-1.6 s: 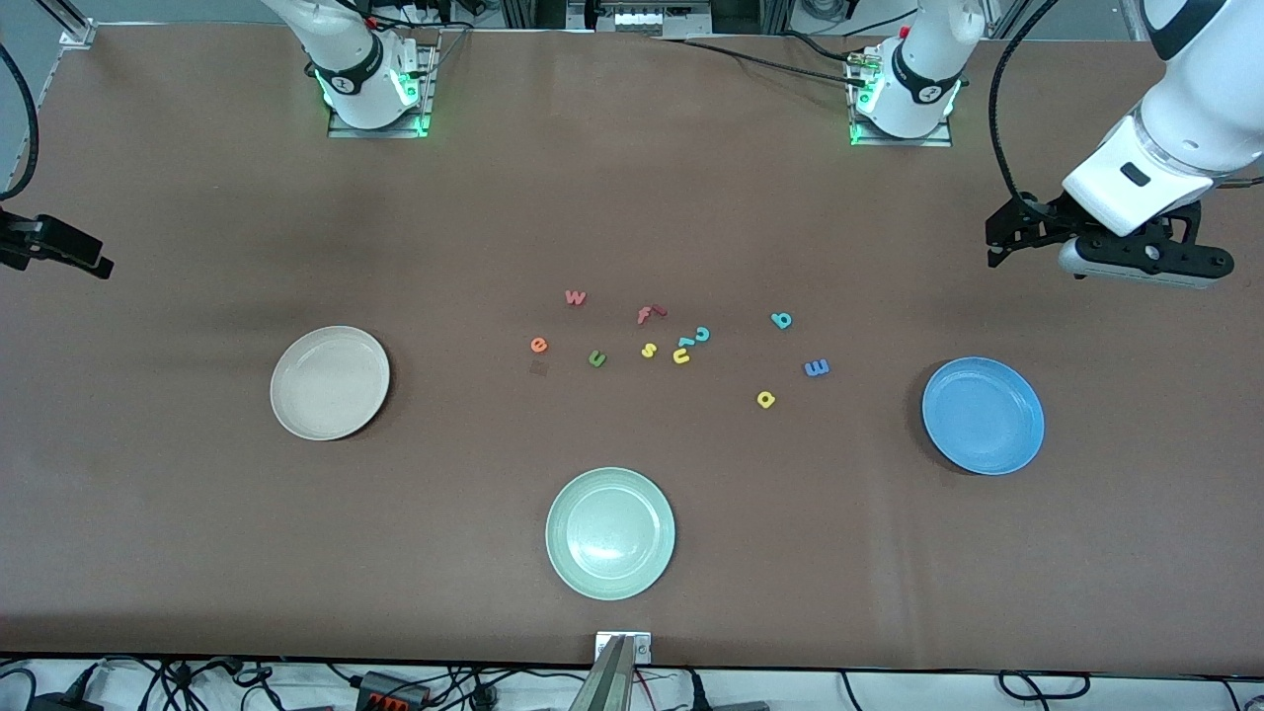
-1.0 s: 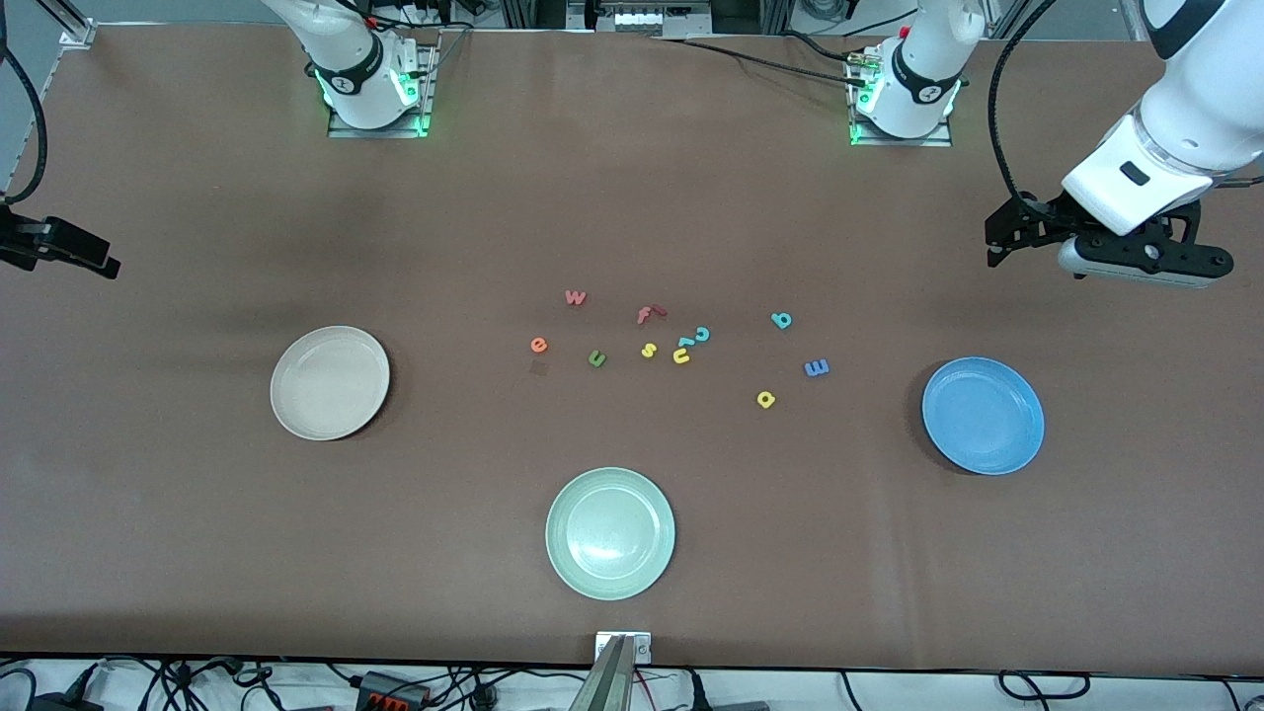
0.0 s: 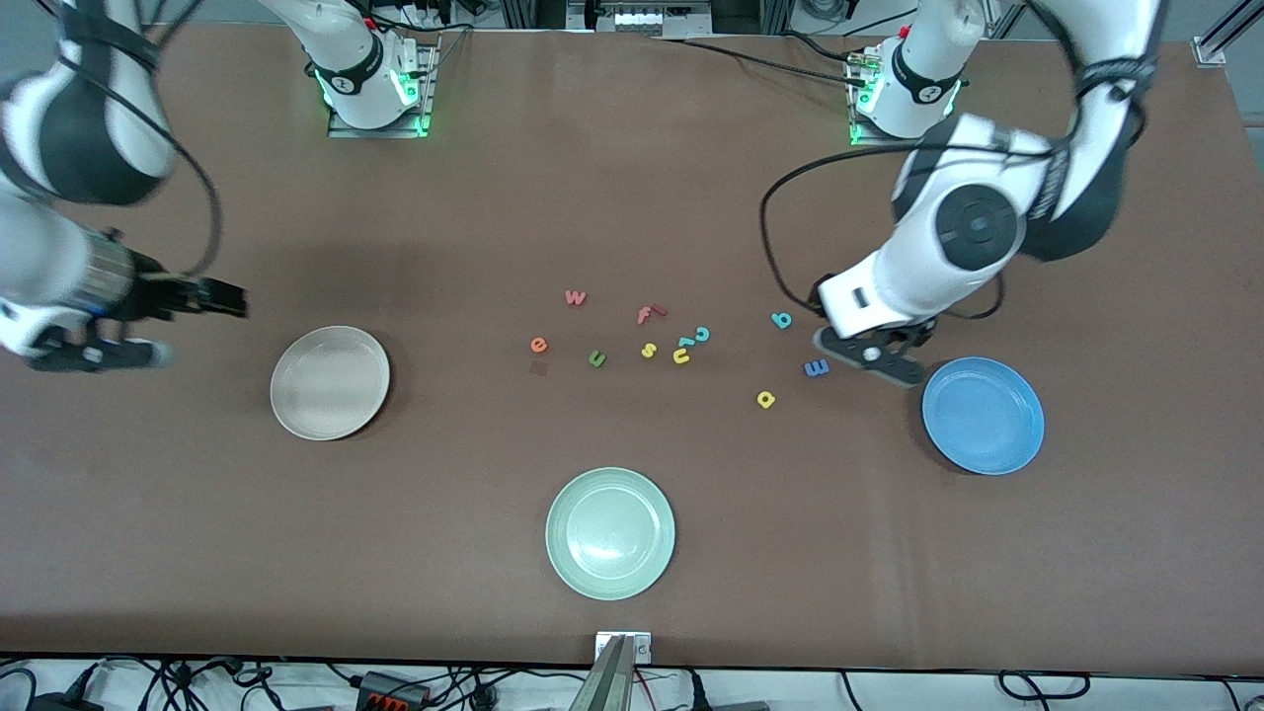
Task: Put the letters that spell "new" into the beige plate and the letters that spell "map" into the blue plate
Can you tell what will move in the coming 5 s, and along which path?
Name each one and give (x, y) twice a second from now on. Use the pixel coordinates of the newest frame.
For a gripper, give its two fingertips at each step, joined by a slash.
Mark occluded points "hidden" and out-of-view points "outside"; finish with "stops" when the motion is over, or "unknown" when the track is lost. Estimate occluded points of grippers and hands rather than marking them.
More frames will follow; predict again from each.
yellow letter a: (764, 399) (764, 399) (764, 399) hidden hidden hidden hidden hidden (956, 389) stops
robot's left gripper: (825, 313)/(884, 337) (755, 374)/(803, 402) (747, 384)/(786, 410) (754, 391)/(775, 406) (768, 393)/(781, 402) (894, 379)/(910, 386) (953, 393)/(967, 400) (909, 376)/(949, 402) (817, 345)/(848, 390) (819, 341)/(833, 388) (813, 349)/(822, 384)
robot's right gripper: (177, 315)/(244, 312) (340, 354)/(401, 349) (445, 354)/(500, 347) (490, 359)/(536, 351) (512, 354)/(554, 345) (516, 353)/(549, 346) (522, 352)/(545, 347) (524, 354)/(539, 351) (412, 379)/(429, 378) (323, 362)/(340, 362) (334, 366)/(355, 367)

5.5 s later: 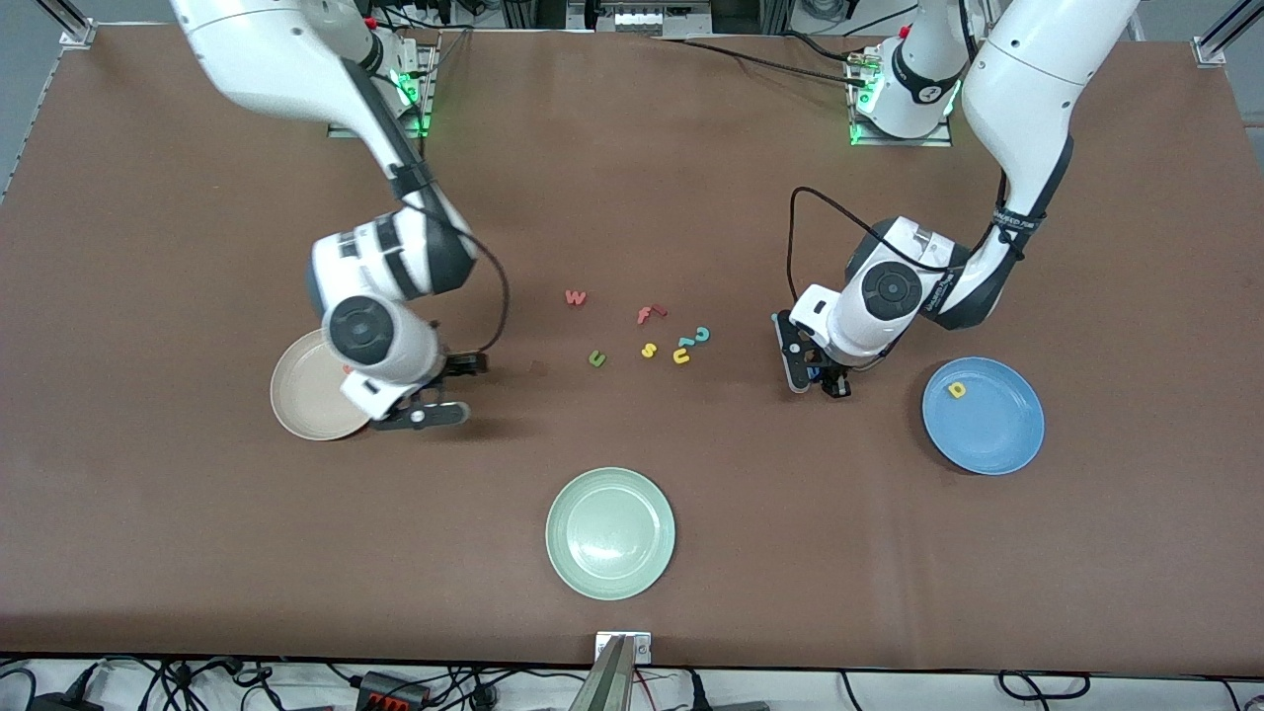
blue letter m: (816, 367) hidden hidden hidden hidden (982, 389) stops
robot's left gripper: (815, 365)/(819, 379) (909, 369)/(916, 384) (965, 370)/(978, 380) (986, 386)/(1000, 393) (953, 365)/(997, 388) (822, 324)/(876, 327) (774, 324)/(819, 317) (769, 325)/(800, 319) (771, 321)/(789, 318) (776, 320)/(790, 317) (848, 335)/(865, 334)
robot's right gripper: (414, 375)/(469, 371) (520, 351)/(567, 370) (568, 352)/(608, 377) (587, 346)/(616, 368) (591, 351)/(612, 366) (592, 354)/(608, 366) (594, 357)/(605, 365) (573, 363)/(585, 370) (445, 364)/(459, 369) (349, 346)/(365, 349) (300, 357)/(315, 358)

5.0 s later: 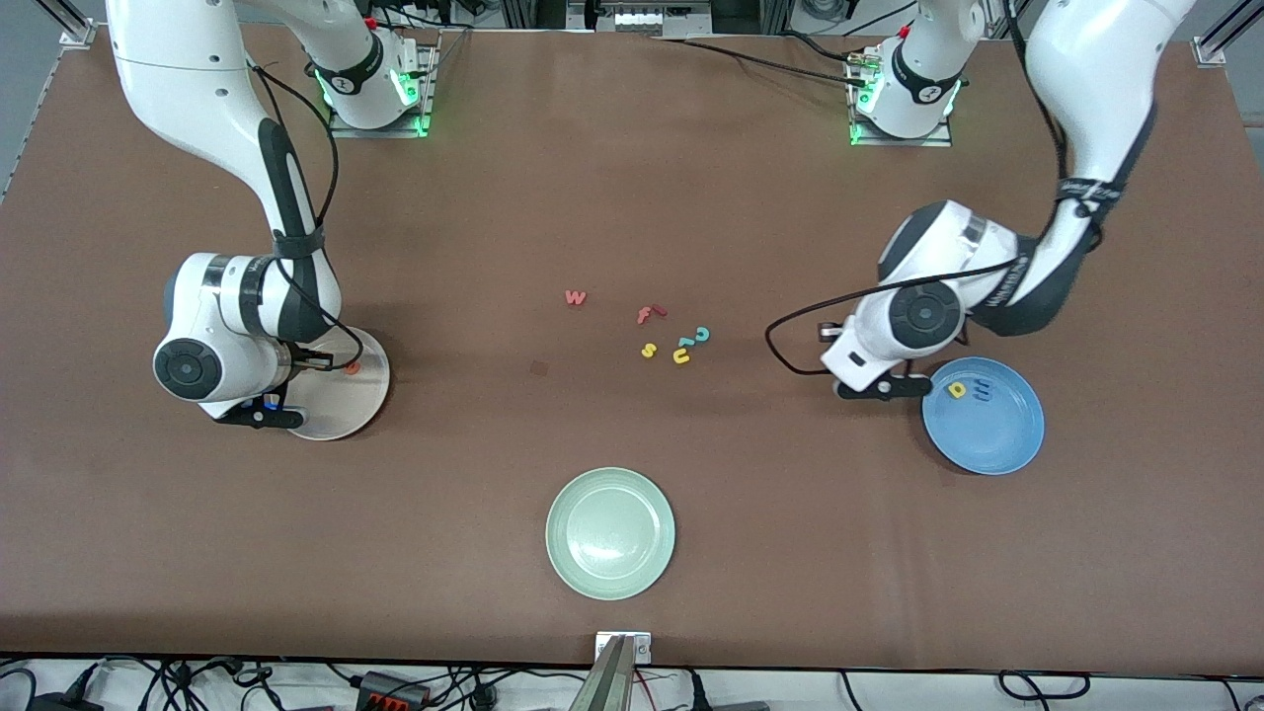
robot's left gripper: (842, 333)/(859, 331) (961, 392)/(979, 395) (958, 417)/(976, 422) (955, 417)/(1003, 431) (982, 374)/(1054, 393) (1007, 336)/(1083, 349) (1026, 303)/(1106, 311) (1011, 285)/(1089, 294) stops
robot's right gripper: (299, 356)/(315, 357) (300, 366)/(340, 368) (403, 348)/(456, 341) (487, 320)/(536, 303) (521, 325)/(554, 287) (557, 321)/(570, 276) (573, 320)/(580, 282) (575, 320)/(581, 282) (577, 307)/(580, 287) (571, 310)/(574, 295) (487, 354)/(494, 339)

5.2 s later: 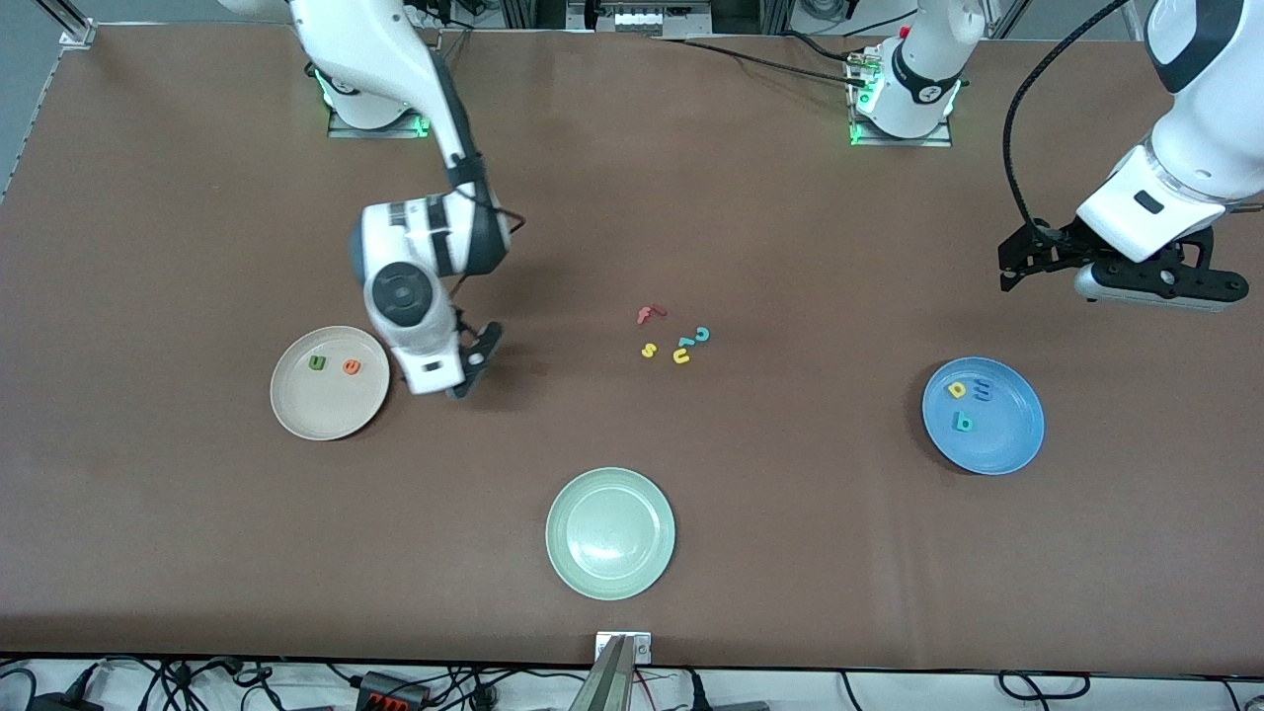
robot's right gripper: (434, 364)/(443, 350) (323, 375)/(336, 363) (319, 368)/(333, 356) (292, 392)/(335, 358) (251, 390)/(308, 365) (299, 386)/(353, 378) (326, 360)/(385, 370) (180, 351)/(242, 371) (22, 305)/(96, 316) (25, 275)/(104, 284) (54, 263)/(130, 270)

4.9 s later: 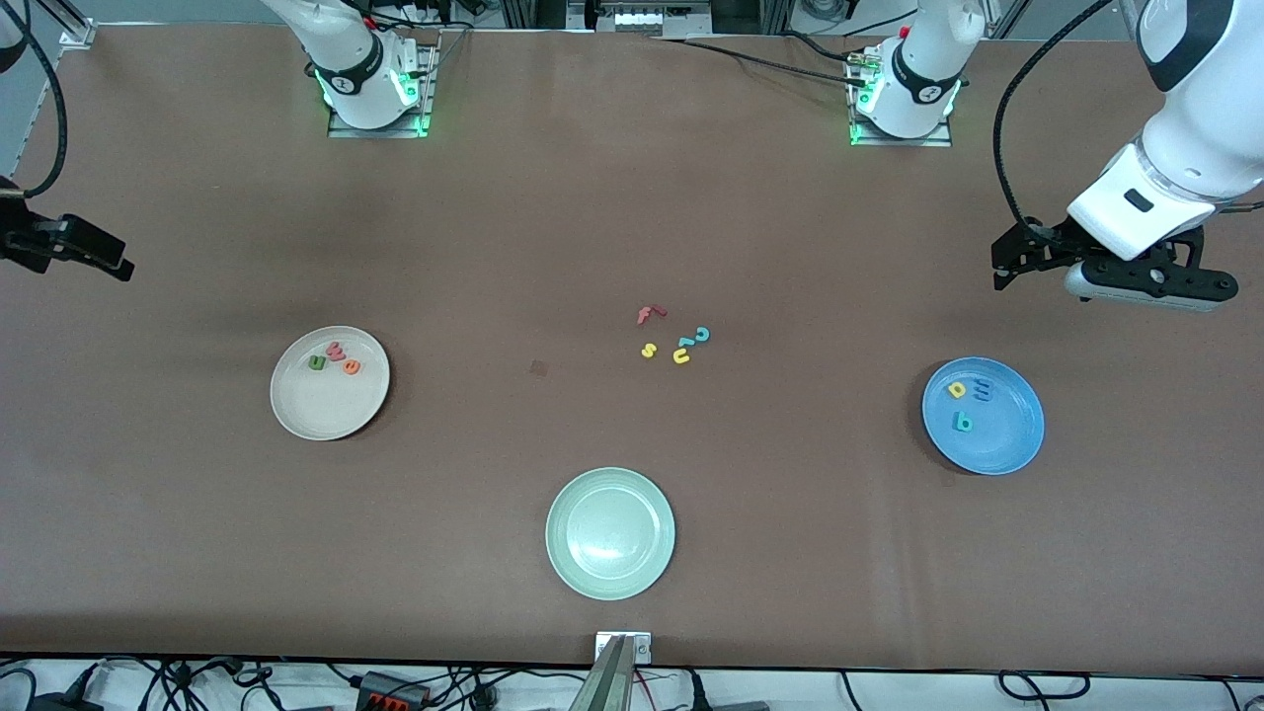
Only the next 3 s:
robot's right gripper: (50, 268)/(127, 275) (57, 246)/(133, 253) stops

